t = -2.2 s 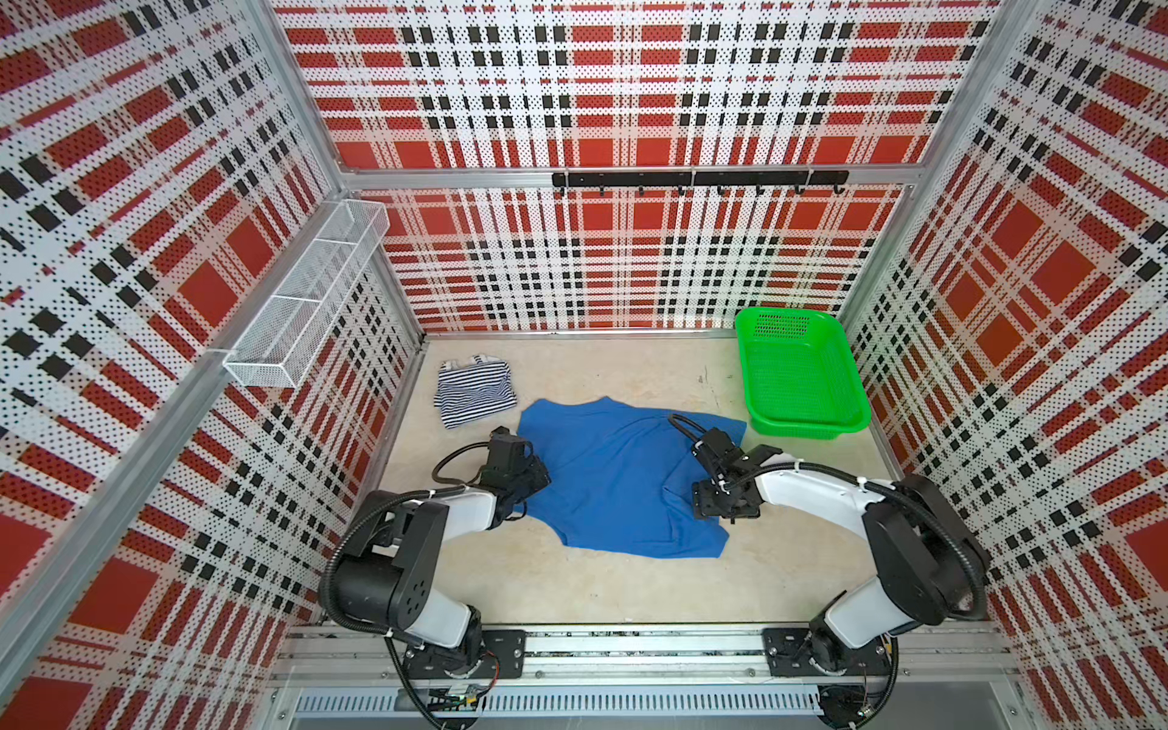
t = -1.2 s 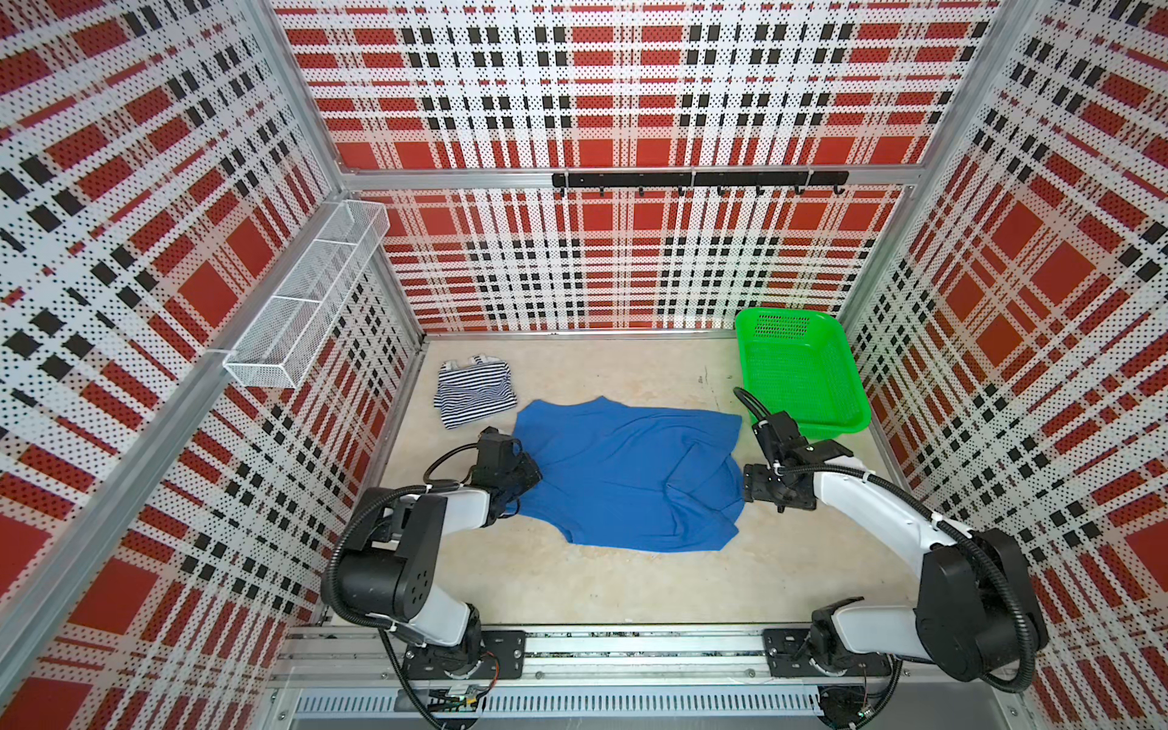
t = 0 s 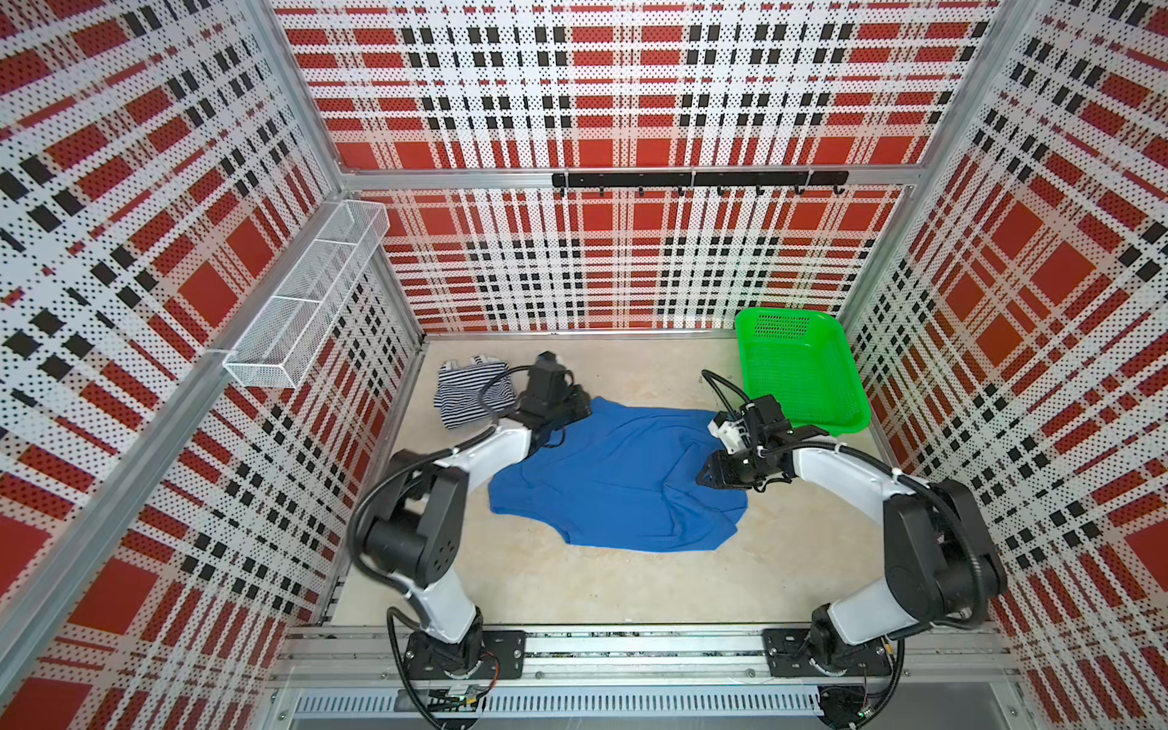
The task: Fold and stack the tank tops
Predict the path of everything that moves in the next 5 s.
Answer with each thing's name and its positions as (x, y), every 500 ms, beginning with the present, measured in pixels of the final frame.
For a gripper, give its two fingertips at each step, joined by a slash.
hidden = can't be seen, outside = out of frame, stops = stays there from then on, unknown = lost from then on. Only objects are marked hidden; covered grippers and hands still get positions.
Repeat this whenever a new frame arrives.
robot's left gripper: (583, 401)/(591, 398) (656, 411)/(661, 410) (617, 395)/(620, 394) (602, 390)/(605, 388) (601, 405)/(614, 400) (617, 502)/(629, 497) (604, 520)/(616, 516) (603, 520)/(615, 516) (602, 521)/(613, 518) (590, 521)/(607, 517) (553, 541)/(570, 534)
robot's right gripper: (698, 480)/(712, 481) (680, 491)/(702, 492) (684, 514)/(706, 517) (721, 531)/(743, 537) (697, 432)/(704, 432) (692, 430)/(698, 430) (699, 410)/(712, 411) (680, 427)/(693, 428) (688, 404)/(688, 404) (704, 394)/(724, 395) (721, 493)/(739, 494)

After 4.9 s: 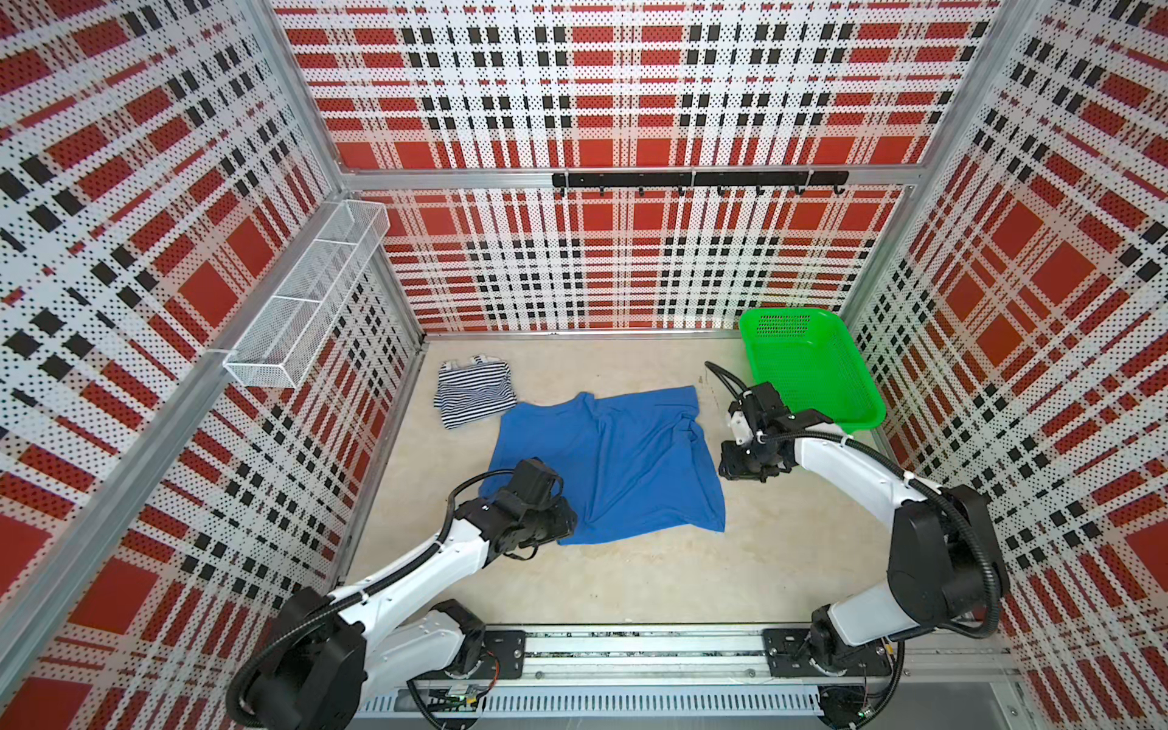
blue tank top: (606, 465) (606, 465) (606, 465) (609, 468) (618, 477) (626, 487) (626, 487) (625, 479) (623, 465) stops
robot's left gripper: (560, 526)/(578, 520) (553, 552)/(571, 543) (570, 540)/(575, 538) (565, 537)/(566, 536) (562, 559)/(572, 554) (561, 490)/(578, 482) (604, 422)/(617, 419) (579, 417)/(591, 413) (582, 402)/(594, 398) stops
robot's right gripper: (721, 471)/(735, 471) (714, 520)/(732, 522) (702, 506)/(713, 507) (736, 499)/(737, 499) (751, 551)/(758, 552) (737, 485)/(742, 486) (698, 411)/(703, 411) (703, 392)/(706, 393) (712, 384)/(718, 385) (702, 454)/(705, 454) (745, 448)/(753, 449)

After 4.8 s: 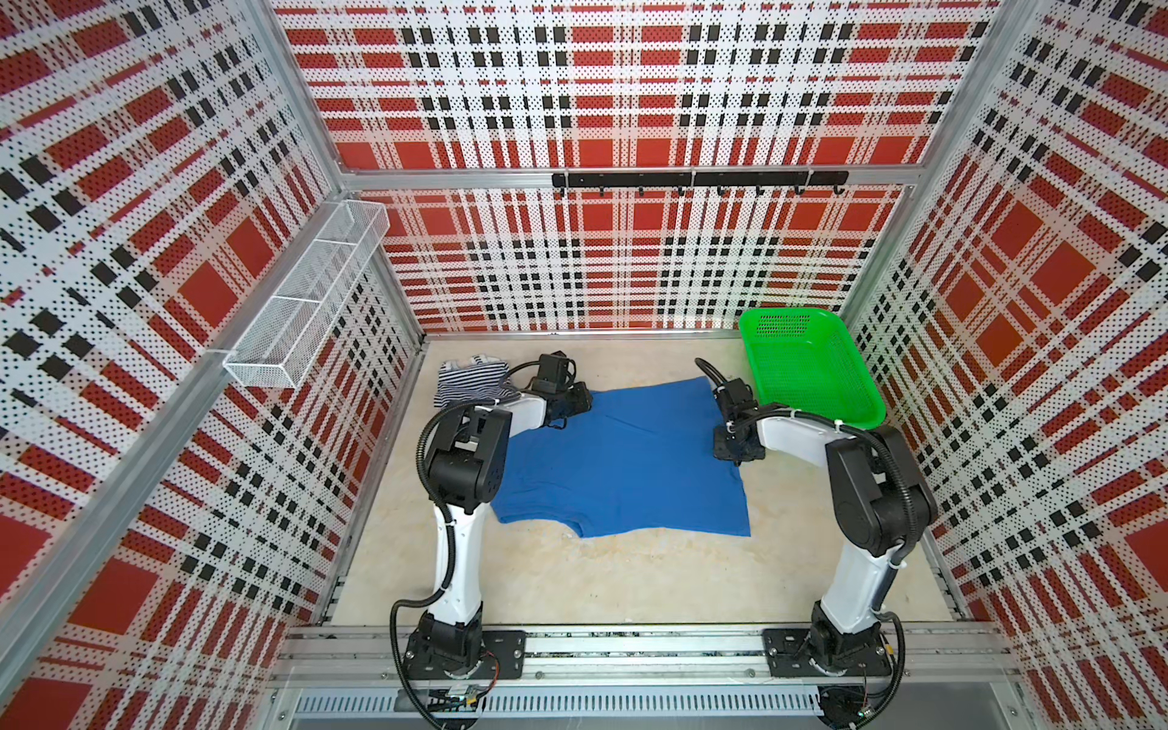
robot's left gripper: (580, 401)/(591, 397) (582, 398)/(595, 395) (571, 382)/(593, 378) (564, 529)/(586, 521) (575, 542)/(595, 527) (584, 535)/(593, 529) (582, 539)/(583, 538) (576, 515)/(576, 514) (566, 484)/(567, 484) (571, 457)/(572, 457) (550, 431)/(572, 430)
robot's right gripper: (730, 450)/(736, 451) (725, 436)/(732, 436) (731, 469)/(749, 471) (749, 520)/(769, 526) (740, 523)/(761, 532) (741, 522)/(752, 527) (745, 531)/(746, 531) (750, 508)/(751, 509) (743, 468)/(744, 468) (733, 430)/(733, 430) (725, 418)/(746, 417)

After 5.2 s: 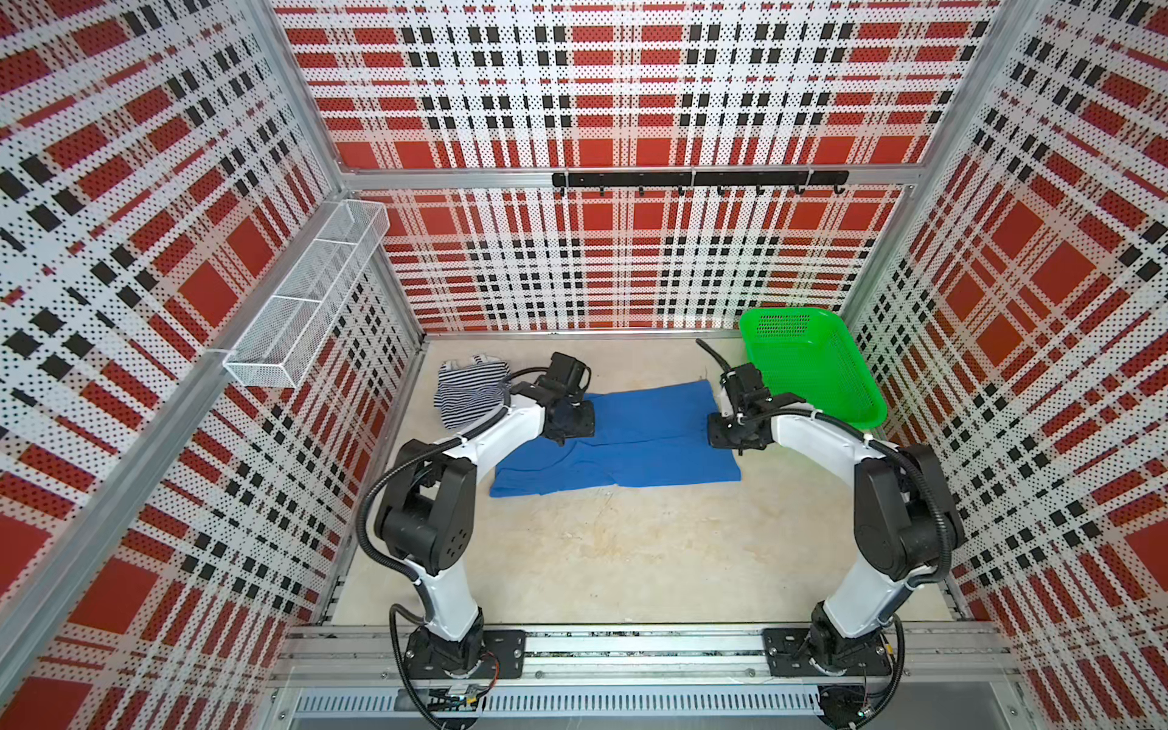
blue tank top: (617, 440) (620, 455) (624, 478) (623, 478) (622, 478) (622, 478) (622, 476) (620, 479) (620, 493) stops
robot's left gripper: (576, 429)/(595, 427) (591, 476)/(609, 474) (580, 405)/(601, 402) (571, 416)/(596, 415) (574, 421)/(593, 421) (581, 423)/(584, 423) (582, 414)/(583, 414) (579, 432)/(580, 432) (563, 494)/(577, 493) (503, 443)/(521, 434) (505, 443)/(521, 439)
robot's right gripper: (709, 438)/(721, 438) (712, 477)/(723, 479) (724, 429)/(741, 430) (711, 410)/(727, 409) (708, 408)/(722, 408) (710, 410)/(711, 410) (713, 402)/(714, 402) (726, 429)/(726, 428) (734, 464)/(738, 463) (712, 438)/(726, 437) (702, 464)/(716, 465)

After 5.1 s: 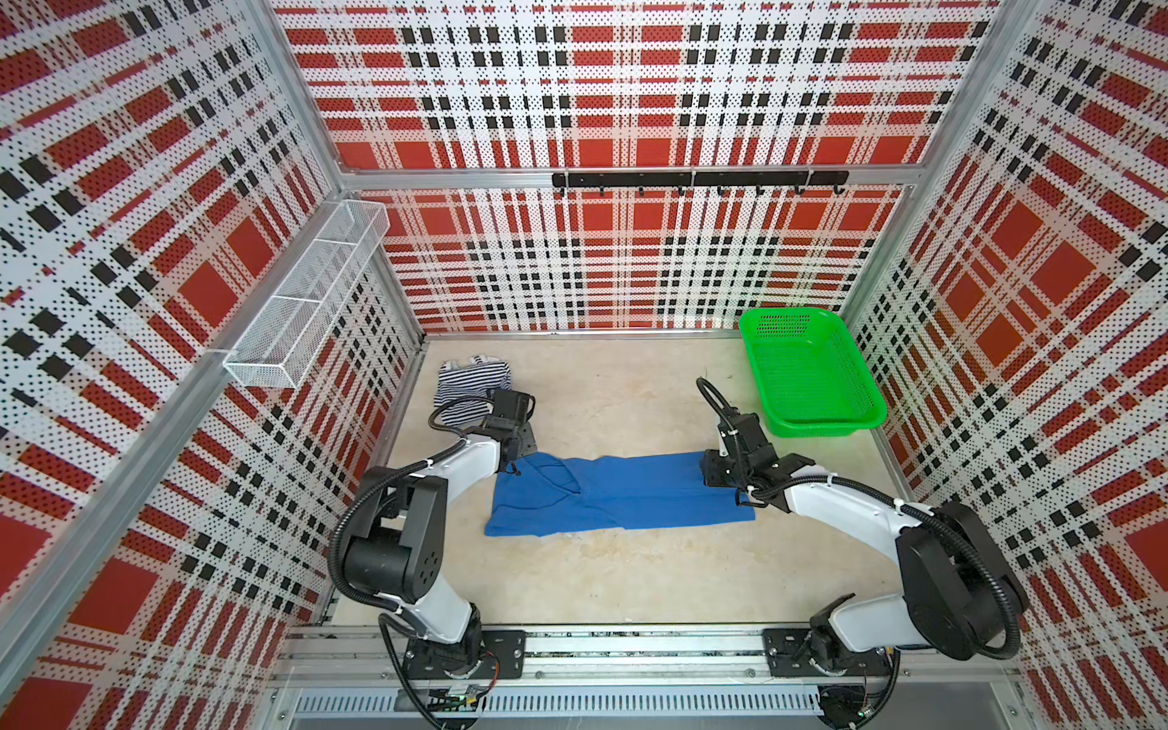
blue tank top: (620, 493) (620, 493) (620, 493) (620, 493) (620, 493) (621, 494) (624, 491) (627, 488) (628, 486) (630, 482) (637, 468)
robot's left gripper: (506, 444)/(520, 440) (505, 462)/(505, 461) (477, 490)/(489, 482) (498, 455)/(518, 448) (506, 468)/(507, 468) (481, 488)/(505, 477) (514, 499)/(526, 494) (556, 437)/(565, 432) (599, 383)/(615, 379) (591, 392)/(605, 388) (612, 377)/(633, 373)
robot's right gripper: (702, 464)/(717, 464) (704, 474)/(718, 475) (711, 476)/(724, 480) (707, 476)/(731, 483) (707, 475)/(731, 482) (703, 465)/(739, 475) (702, 463)/(717, 464) (687, 503)/(702, 504) (687, 494)/(705, 498) (681, 522)/(693, 523) (672, 518)/(697, 525)

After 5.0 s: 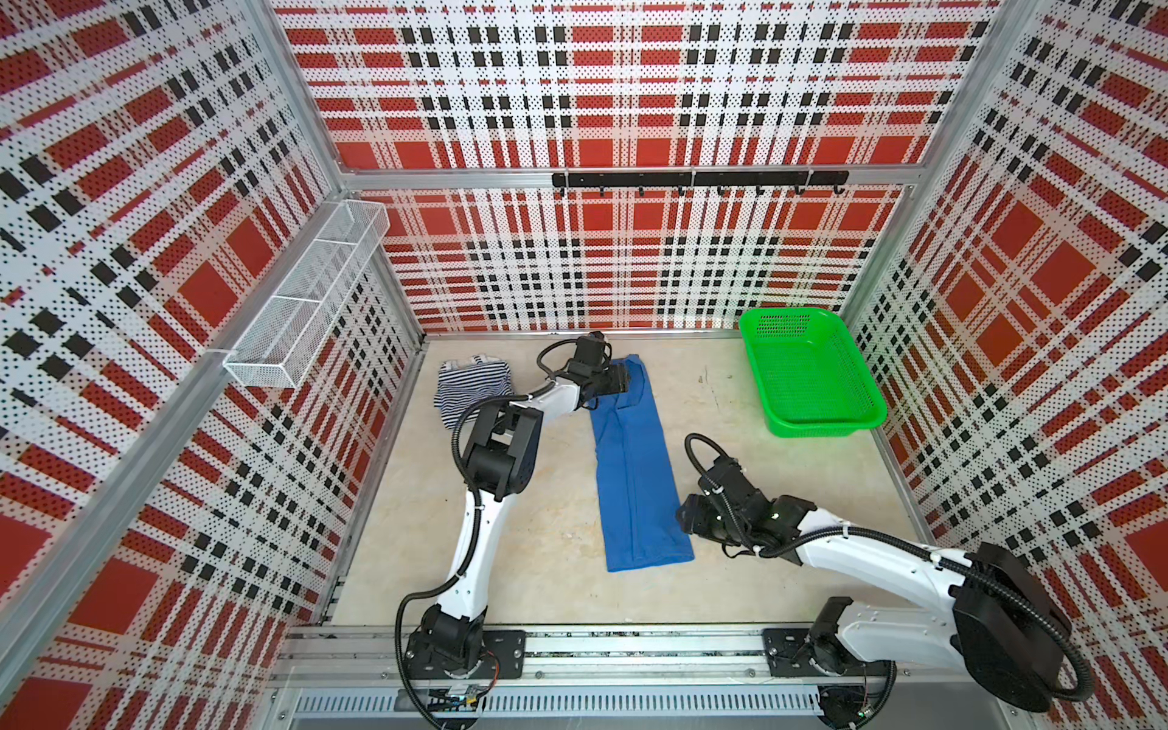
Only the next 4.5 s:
blue tank top: (637, 467) (637, 467) (637, 467) (637, 467) (631, 445) (628, 425) stops
robot's left gripper: (610, 379)/(633, 376) (580, 460)/(603, 456) (590, 563)/(607, 553) (611, 562)/(612, 562) (601, 492)/(601, 491) (595, 444)/(596, 444) (581, 413)/(598, 404) (588, 488)/(606, 477) (604, 483)/(613, 475) (606, 484)/(607, 484)
robot's right gripper: (676, 517)/(700, 524) (687, 545)/(702, 549) (682, 545)/(697, 550) (681, 554)/(683, 554) (681, 506)/(681, 506) (669, 432)/(669, 432) (651, 401)/(677, 399) (674, 458)/(690, 460) (663, 473)/(673, 476) (666, 479)/(666, 480)

